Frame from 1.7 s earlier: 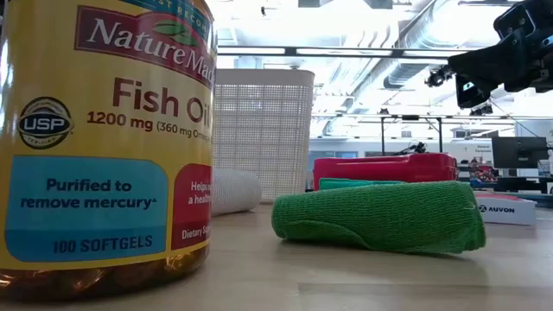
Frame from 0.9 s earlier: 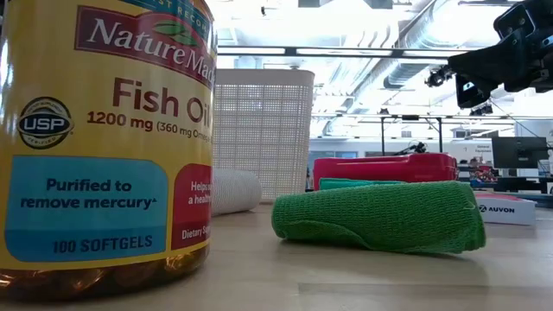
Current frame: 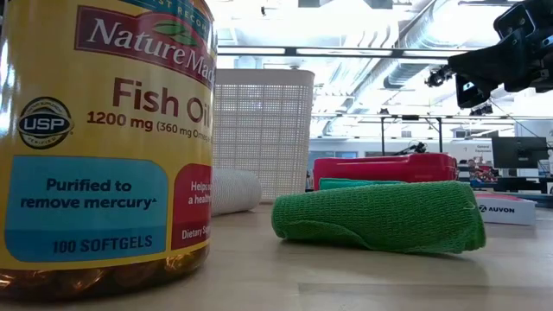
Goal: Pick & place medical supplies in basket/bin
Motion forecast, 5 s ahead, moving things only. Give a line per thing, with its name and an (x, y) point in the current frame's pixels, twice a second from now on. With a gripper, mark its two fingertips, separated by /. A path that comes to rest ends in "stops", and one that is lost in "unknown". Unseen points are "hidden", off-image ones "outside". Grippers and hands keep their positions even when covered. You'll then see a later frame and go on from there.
robot's left gripper: (118, 45)/(107, 37) (118, 45)/(107, 37) (127, 31)/(118, 23) outside outside outside outside outside outside (82, 45)/(131, 45) (71, 69)/(120, 80)
robot's right gripper: (447, 65)/(447, 65) (447, 65)/(447, 65) (447, 64)/(447, 64) (447, 64)/(447, 64) (447, 34)/(447, 34) outside outside outside outside outside outside

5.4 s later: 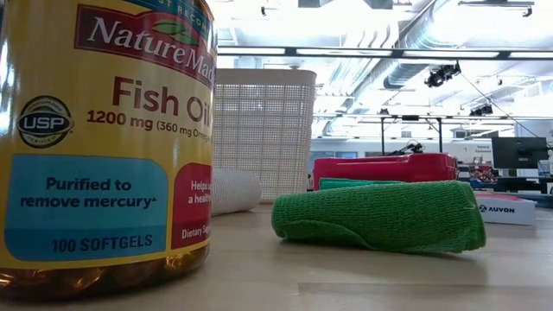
robot's left gripper: (83, 94)/(133, 104) (90, 102)/(136, 114) (80, 121)/(129, 132) (82, 119)/(129, 131) (93, 120)/(128, 129) (89, 122)/(122, 129) (102, 109)/(136, 113) (139, 39)/(171, 27) outside (205, 3)/outside (195, 85)/(209, 85)
robot's right gripper: outside outside outside outside outside outside outside outside outside outside outside/(387, 2)

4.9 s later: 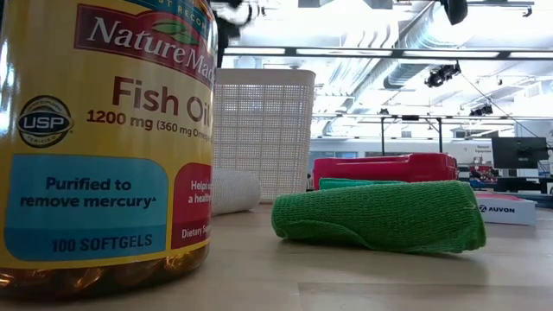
robot's left gripper: (201, 71)/(216, 70) (191, 113)/(205, 114) (185, 131)/(201, 135) (179, 130)/(196, 135) (202, 114)/(215, 114) (210, 142)/(211, 142) (198, 151)/(198, 151) (188, 150)/(188, 150) (196, 140)/(201, 142) (227, 93)/(233, 93) (237, 37)/(242, 34)
robot's right gripper: outside outside/(375, 7) outside/(374, 5) outside/(373, 4) outside/(372, 3) outside/(373, 4) outside/(375, 9) outside/(375, 9) outside/(375, 11) (379, 13)/(384, 28) (380, 51)/(385, 63)

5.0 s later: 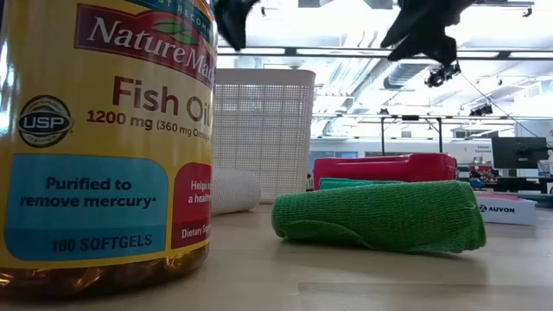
red plastic first aid case: (385, 178) (385, 178) (385, 178) (385, 178) (385, 178) (388, 178) (401, 177) (416, 162) (379, 110) (306, 41) (263, 45)
robot's left gripper: (237, 37)/(242, 34) outside outside outside outside outside outside outside outside outside outside
robot's right gripper: (380, 51)/(385, 63) (360, 83)/(365, 92) (364, 121)/(369, 126) (361, 142)/(369, 145) (353, 157)/(361, 158) (371, 182)/(378, 179) (399, 189)/(401, 187) (410, 163)/(410, 163) (409, 92)/(409, 93) (310, 18)/(312, 19) (240, 51)/(242, 51)

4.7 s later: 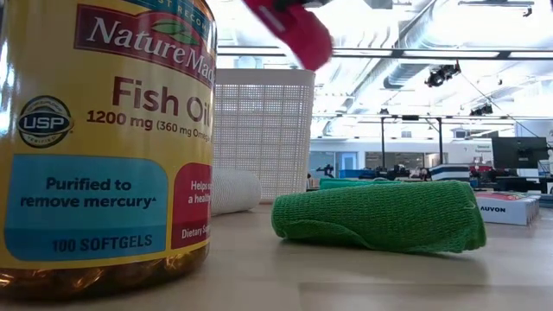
red plastic first aid case: (276, 13) (253, 66) (236, 109) (243, 114) (249, 120) (253, 133) (249, 147) (249, 149) (250, 156) (256, 163) (267, 167)
white mesh basket: (234, 136) (235, 136) (235, 136) (236, 135) (236, 135) (235, 136) (235, 136) (236, 136) (237, 136) (241, 136) (254, 136)
robot's right gripper: (273, 8)/(275, 9) (229, 78)/(231, 78) (229, 113)/(230, 114) (216, 75)/(217, 78) (232, 93)/(233, 94) (237, 116)/(238, 118) (244, 136)/(246, 137) (245, 137)/(249, 139) (248, 148)/(255, 150) (257, 161)/(262, 162) (274, 168)/(279, 168)

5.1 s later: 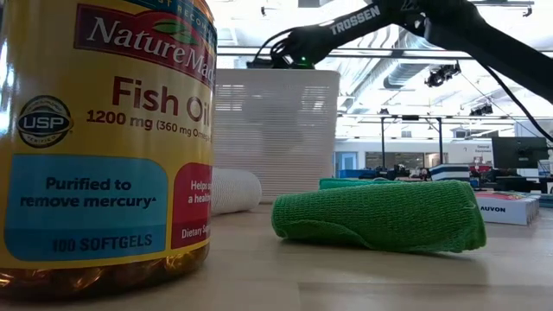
red plastic first aid case: (270, 168) (288, 175) stops
white mesh basket: (257, 136) (281, 136) (286, 136) stops
robot's right gripper: (280, 170)/(284, 170) (311, 172)/(314, 173) (307, 164)/(311, 166) (299, 150)/(309, 155) (300, 154)/(309, 160) (294, 151)/(310, 159) (292, 148)/(310, 156) (284, 126)/(302, 139) (286, 52)/(298, 70) (318, 15)/(329, 40) outside/(361, 14)

